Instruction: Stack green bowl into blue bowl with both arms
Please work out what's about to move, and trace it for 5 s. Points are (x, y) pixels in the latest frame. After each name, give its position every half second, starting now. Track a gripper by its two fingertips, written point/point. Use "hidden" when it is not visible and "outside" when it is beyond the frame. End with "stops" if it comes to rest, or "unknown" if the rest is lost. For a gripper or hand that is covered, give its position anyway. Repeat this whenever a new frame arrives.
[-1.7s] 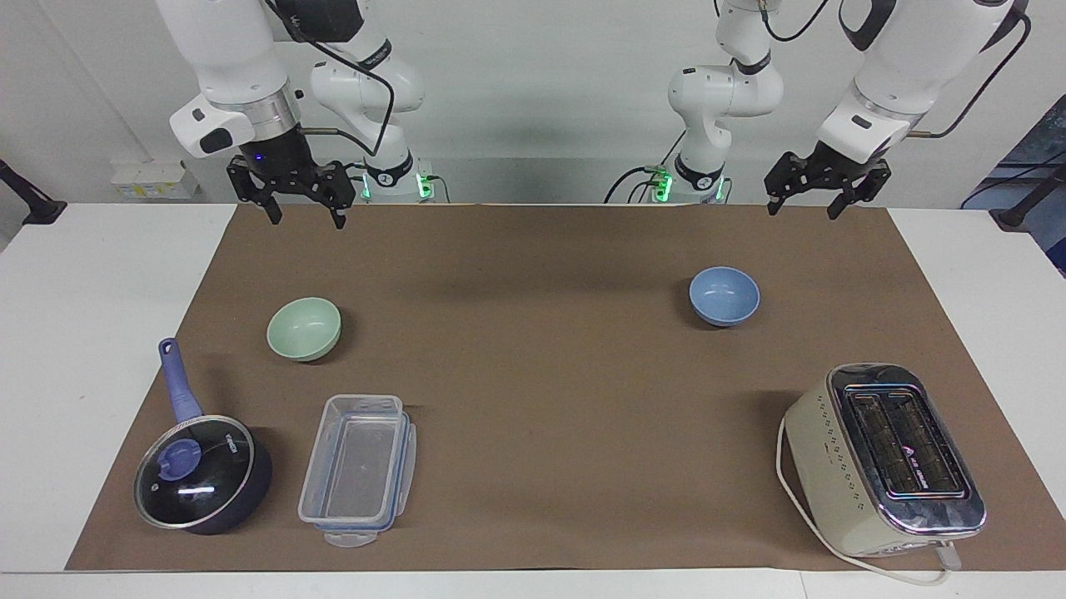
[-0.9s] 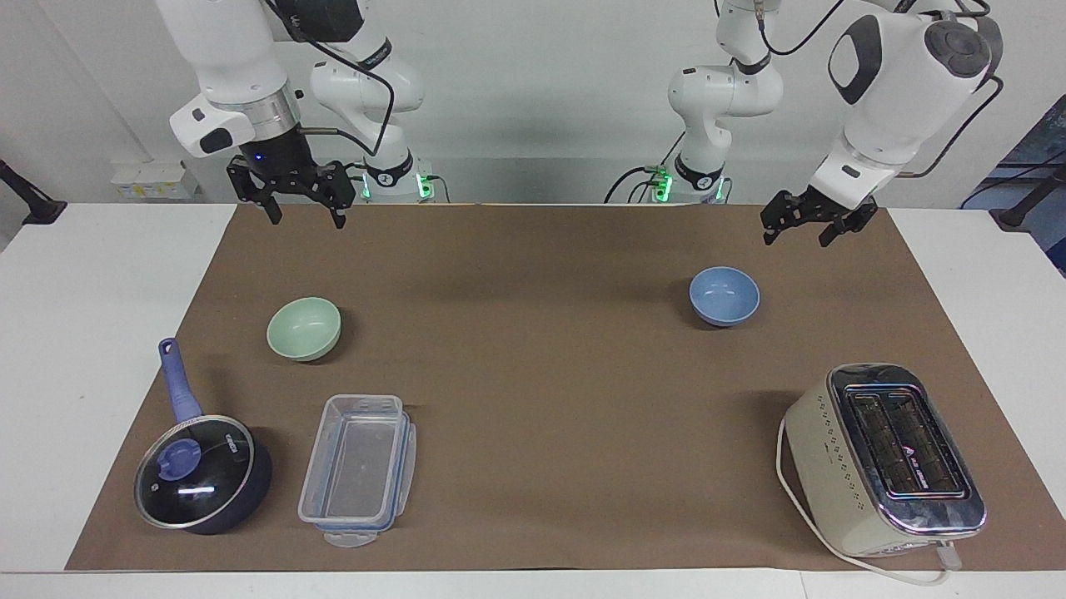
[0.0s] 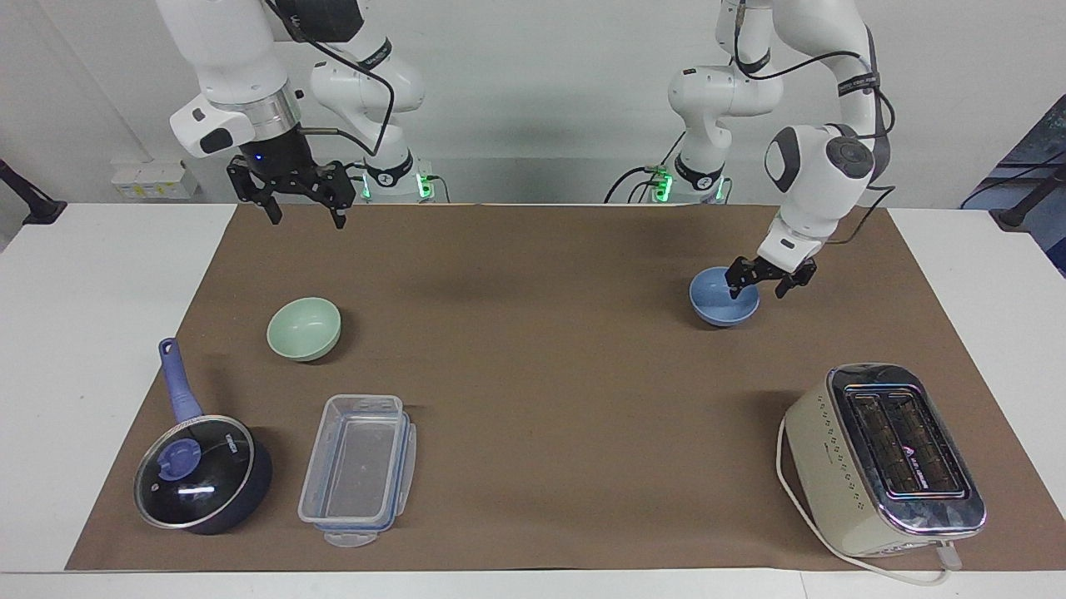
blue bowl: (725, 296) (718, 297) (710, 288) (652, 274) (581, 270) (547, 275) stops
green bowl: (303, 329) (303, 329) (303, 329) (303, 329) (303, 329) (303, 329) (303, 329) (303, 329) (303, 329) (310, 331) (351, 295)
robot's left gripper: (738, 297)/(780, 295) (733, 306)/(751, 305) (744, 292)/(747, 292) (679, 281)/(682, 281) (597, 279)/(599, 279) (563, 285)/(569, 286) (587, 301)/(626, 303) (702, 291)/(749, 294) (781, 244)/(837, 246) (810, 223)/(867, 224) (810, 221)/(867, 222)
robot's right gripper: (280, 219)/(339, 223) (280, 219)/(339, 223) (280, 219)/(339, 223) (280, 219)/(339, 223) (276, 219)/(335, 224) (237, 242)/(296, 247) (229, 294)/(282, 299) (251, 325)/(296, 329) (255, 328)/(298, 333) (275, 332)/(288, 333) (288, 302)/(290, 302)

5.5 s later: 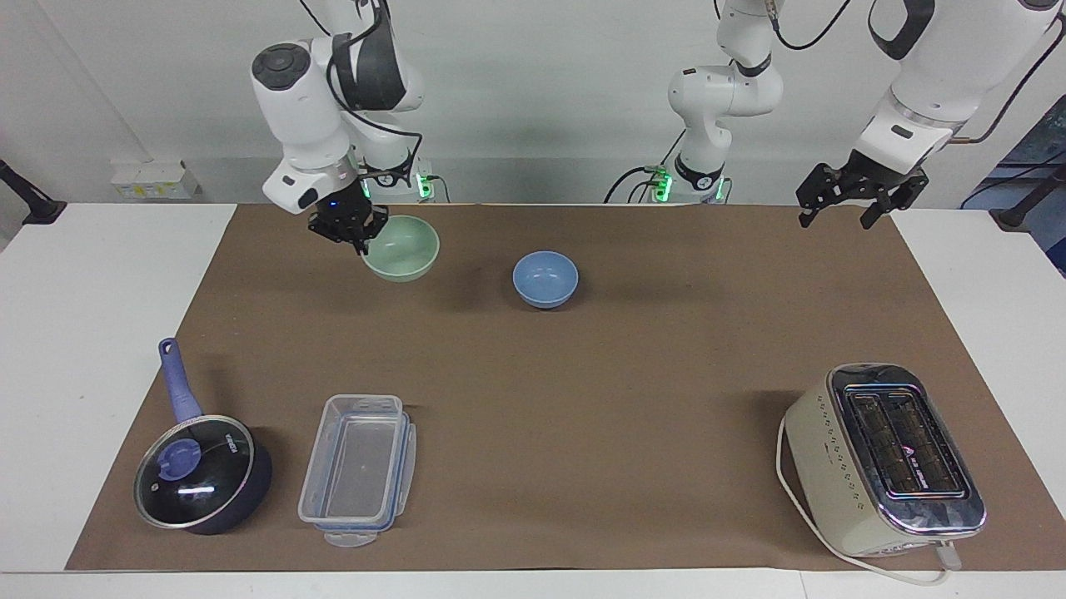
green bowl: (401, 248) (505, 240) (549, 254) (549, 266) stops
robot's right gripper: (363, 252)/(366, 252) (486, 238)/(488, 237) (519, 261)/(521, 260) (518, 270)/(519, 270) (515, 276)/(518, 276) (505, 277)/(534, 273) (403, 256)/(454, 255) (290, 235)/(348, 237) (275, 206)/(336, 210) stops

